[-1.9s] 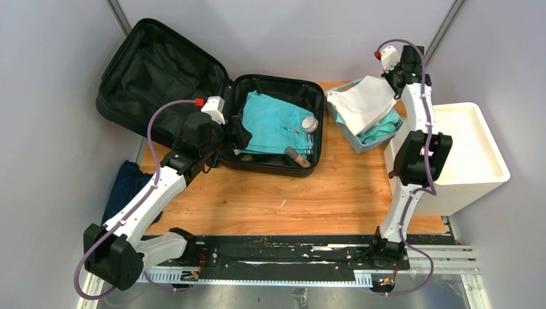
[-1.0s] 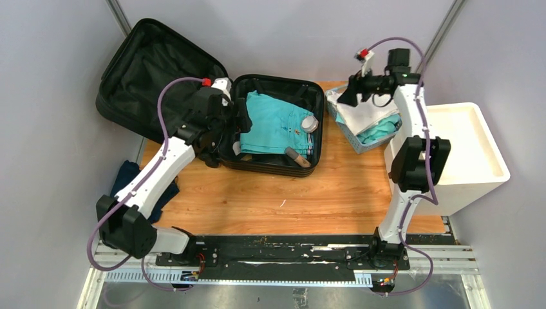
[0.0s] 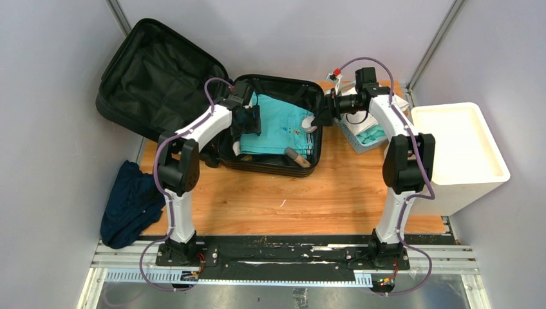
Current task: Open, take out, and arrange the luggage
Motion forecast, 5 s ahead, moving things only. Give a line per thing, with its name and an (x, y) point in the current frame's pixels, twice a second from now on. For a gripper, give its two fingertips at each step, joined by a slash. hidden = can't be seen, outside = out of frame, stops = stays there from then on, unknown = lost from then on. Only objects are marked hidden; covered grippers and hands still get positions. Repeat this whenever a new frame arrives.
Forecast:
folded teal shorts: (276, 125) (277, 119) (278, 113) (279, 112) (278, 108) (275, 103) (273, 97) stops
small round cosmetic jar: (310, 125) (308, 123) (307, 121) (306, 121) (305, 122) (303, 122) (301, 123) (300, 119) stops
tan foundation bottle: (298, 157) (297, 154) (297, 152) (297, 151) (295, 152) (292, 154) (289, 155) stops
robot's left gripper: (243, 135)/(258, 133) (257, 126)/(257, 126) (266, 103)/(266, 103) (269, 95)/(270, 95) (269, 104)/(269, 104) (265, 87)/(265, 87) (268, 72)/(268, 72) (267, 78)/(267, 78) (268, 77)/(268, 77) (265, 72)/(265, 72) (260, 75)/(260, 74)
robot's right gripper: (311, 124)/(315, 118) (311, 124)/(315, 118) (309, 114)/(312, 107) (302, 109)/(305, 100) (305, 137)/(306, 137) (310, 140)/(311, 139) (303, 135)/(306, 133) (303, 119)/(304, 113) (296, 117)/(293, 96) (272, 114)/(274, 93) (260, 114)/(268, 92)

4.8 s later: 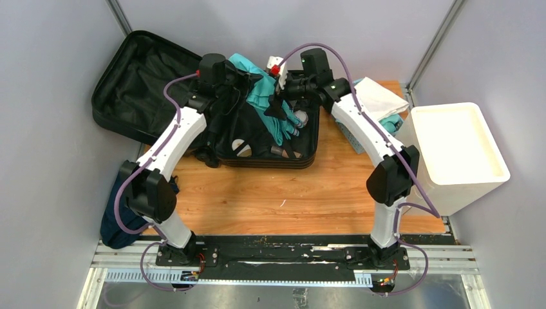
folded teal shorts: (269, 97) (270, 94) (272, 92) (299, 74) (365, 57) (374, 75) (363, 103) (360, 115) stops
robot's left gripper: (261, 76)/(261, 76) (259, 72)/(259, 72) (254, 70)/(251, 52) (234, 83)/(239, 68) (231, 102)/(241, 92) (231, 102)/(241, 92) (233, 104)/(243, 94) (234, 105)/(244, 94) (235, 105)/(245, 94) (244, 103)/(254, 94) (243, 99)/(258, 99)
robot's right gripper: (263, 114)/(270, 92) (261, 102)/(267, 91) (270, 96)/(271, 94) (313, 65)/(314, 64) (376, 49)/(377, 48) (382, 75)/(383, 73) (371, 112)/(372, 106) (365, 138)/(365, 118) (362, 114)/(363, 113) (363, 123)/(366, 121) (361, 108)/(373, 90)

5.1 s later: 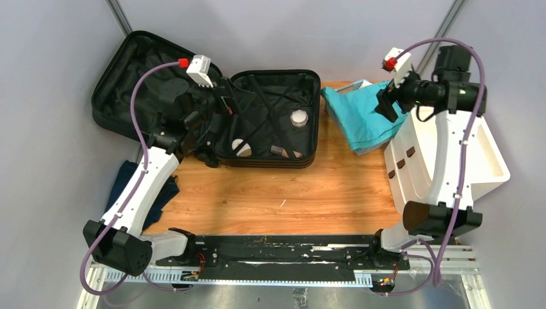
white drawer cabinet: (445, 158) (445, 158) (445, 158) (445, 158) (445, 158) (445, 158) (440, 159) (431, 162) (421, 167) stops
robot's left gripper: (235, 92)/(254, 94) (234, 118)/(253, 118) (249, 125)/(262, 131) (291, 149)/(300, 167) (298, 148)/(308, 167) (303, 147)/(313, 162) (313, 155)/(322, 172) (338, 165)/(343, 185) (366, 174)/(369, 192) (376, 159)/(380, 173) (381, 163)/(383, 171)
robot's right gripper: (374, 109)/(390, 90) (403, 131)/(425, 127) (408, 142)/(421, 141) (407, 149)/(413, 148) (414, 136)/(429, 134) (416, 140)/(421, 140) (419, 143)/(421, 143) (405, 150)/(407, 150) (388, 156)/(390, 156) stops

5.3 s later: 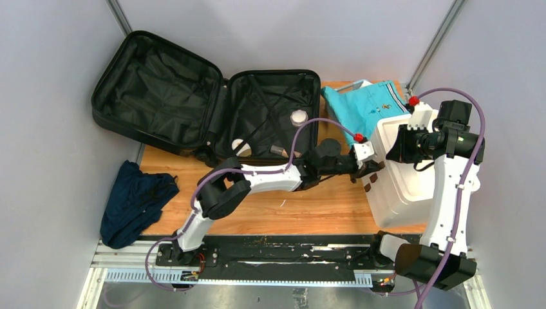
black suitcase: (206, 102) (206, 102) (206, 102) (206, 102) (206, 102) (206, 102) (206, 102) (211, 104) (218, 107) (246, 114) (266, 120)
white drawer cabinet: (421, 167) (415, 168) (413, 168) (413, 168) (411, 165) (408, 163) (406, 161) (406, 160) (405, 160) (408, 160) (412, 160)
small round cosmetic jar: (299, 118) (299, 118) (299, 118) (299, 118) (299, 118) (299, 118) (299, 119) (297, 116) (294, 111) (306, 105) (321, 111)
round beige powder puff: (241, 148) (241, 148) (241, 148) (241, 148) (241, 148) (241, 148) (241, 148) hidden hidden hidden (288, 143)
robot's left gripper: (380, 169)/(380, 169) (352, 168)/(352, 169) (321, 133)/(331, 152) (266, 108)/(285, 127) (233, 122)/(257, 136) (225, 126)/(250, 139) (229, 129)/(254, 141) (233, 130)/(258, 140) (236, 130)/(260, 140) (243, 126)/(267, 136) (254, 128)/(276, 139)
robot's right gripper: (388, 156)/(389, 156) (388, 156)/(389, 156) (378, 133)/(393, 127) (335, 128)/(338, 109) (288, 132)/(291, 114) (291, 128)/(300, 110) (293, 126)/(304, 110) (295, 132)/(302, 122) (296, 126)/(303, 115) (309, 113)/(314, 97) (323, 123)/(328, 109)

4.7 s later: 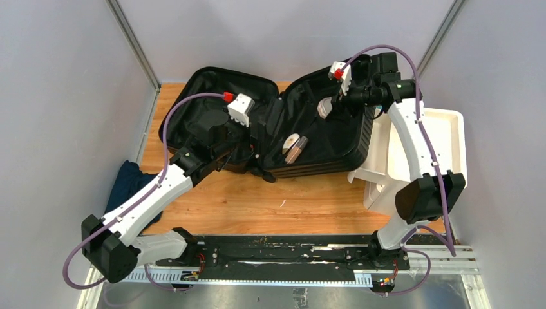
black suitcase: (266, 119) (265, 120) (251, 118) (247, 115) stops
small round cosmetic jar: (325, 108) (318, 113) (303, 113) (293, 106) (288, 101) (323, 90) (361, 110) (374, 140) (372, 150) (373, 153) (377, 154)
tan foundation bottle: (296, 150) (291, 151) (278, 148) (273, 142) stops
round beige powder puff: (290, 143) (286, 143) (273, 138) (270, 136) stops
robot's left gripper: (250, 125)/(272, 136) (256, 129)/(277, 140) (256, 134)/(277, 143) (257, 135)/(277, 145) (261, 138)/(280, 147) (261, 137)/(280, 145) (254, 130)/(275, 140) stops
robot's right gripper: (325, 118)/(331, 104) (317, 125)/(321, 112) (302, 125)/(305, 115) (293, 116)/(292, 106) (288, 109)/(287, 100) (299, 100)/(303, 87) (368, 124)/(382, 113) (374, 142)/(387, 129) (368, 141)/(381, 126) (353, 131)/(354, 131) (363, 138)/(364, 137)

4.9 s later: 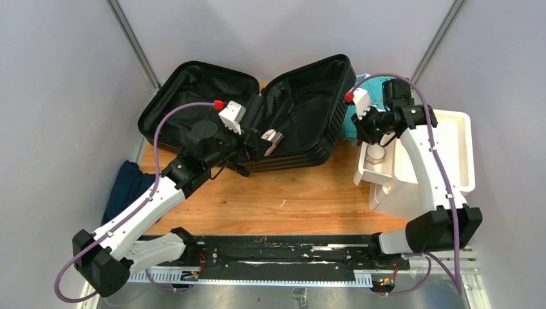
white drawer cabinet: (416, 163) (429, 165) (441, 167) (443, 167) (445, 167) (445, 167) (440, 164) (427, 158) (421, 155) stops
small round cosmetic jar: (375, 154) (389, 158) (400, 162) hidden hidden hidden hidden hidden hidden hidden hidden
robot's left gripper: (251, 131)/(272, 142) (254, 131)/(274, 143) (255, 132)/(274, 145) (258, 132)/(277, 146) (259, 132)/(278, 146) (259, 132)/(278, 146) (259, 132)/(277, 146) (255, 131)/(273, 149) (259, 130)/(271, 146) (227, 123)/(247, 129) (190, 157)/(210, 141)
robot's right gripper: (359, 138)/(360, 137) (381, 146)/(382, 144) (385, 146)/(392, 140) (391, 159)/(391, 159) (404, 151)/(412, 145) (408, 151)/(429, 141) (415, 148)/(422, 146) (382, 151)/(396, 141) (345, 102)/(356, 94) (314, 109)/(321, 102) (322, 122)/(328, 114)

